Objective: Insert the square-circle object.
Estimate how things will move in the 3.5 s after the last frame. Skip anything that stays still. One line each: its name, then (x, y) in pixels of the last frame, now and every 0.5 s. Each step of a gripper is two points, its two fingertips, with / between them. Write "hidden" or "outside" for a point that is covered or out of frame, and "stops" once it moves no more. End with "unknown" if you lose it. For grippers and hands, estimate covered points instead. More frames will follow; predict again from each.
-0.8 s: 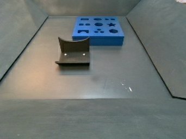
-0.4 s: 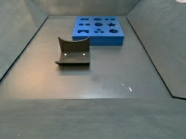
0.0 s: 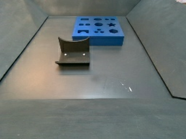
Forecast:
red square-circle peg: hidden (110, 3) (111, 7) (112, 8) (112, 9) (111, 9) (111, 11) (111, 15)
robot gripper: outside outside (113, 4)/(112, 3) (113, 5)/(112, 4) (113, 6)/(112, 4) (113, 6)/(112, 5) (112, 9)/(111, 8) (112, 13)/(111, 12)

